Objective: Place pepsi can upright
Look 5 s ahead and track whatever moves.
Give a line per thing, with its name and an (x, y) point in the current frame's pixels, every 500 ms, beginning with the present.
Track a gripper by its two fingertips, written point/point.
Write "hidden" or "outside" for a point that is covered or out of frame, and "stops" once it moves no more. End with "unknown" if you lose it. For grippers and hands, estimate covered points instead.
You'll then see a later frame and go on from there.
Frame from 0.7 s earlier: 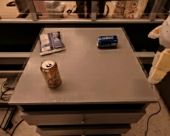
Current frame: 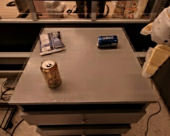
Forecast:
robot gripper: (146, 76)/(144, 68) (138, 69)/(136, 62) (130, 61)/(128, 55) (125, 58)/(123, 52) (121, 55)/(119, 48) (116, 52)/(115, 46) (116, 53)/(114, 44) (114, 55)/(112, 43) (113, 54)/(111, 43) (112, 52)/(110, 42) (109, 47)/(108, 41)

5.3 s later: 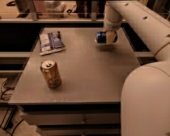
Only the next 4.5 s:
blue pepsi can: (107, 37) (105, 30) (103, 25) (103, 28) (104, 30) (104, 33) (102, 37) (101, 40) (99, 42) (99, 44)
robot gripper: (109, 44)/(108, 38) (107, 38)/(106, 31) (104, 34)/(104, 27) (103, 36)/(103, 29) (101, 38)/(102, 30) (100, 40)/(101, 33) (99, 43)/(99, 36) (97, 46)/(97, 38) (95, 49)/(96, 41) (94, 51)/(95, 41)

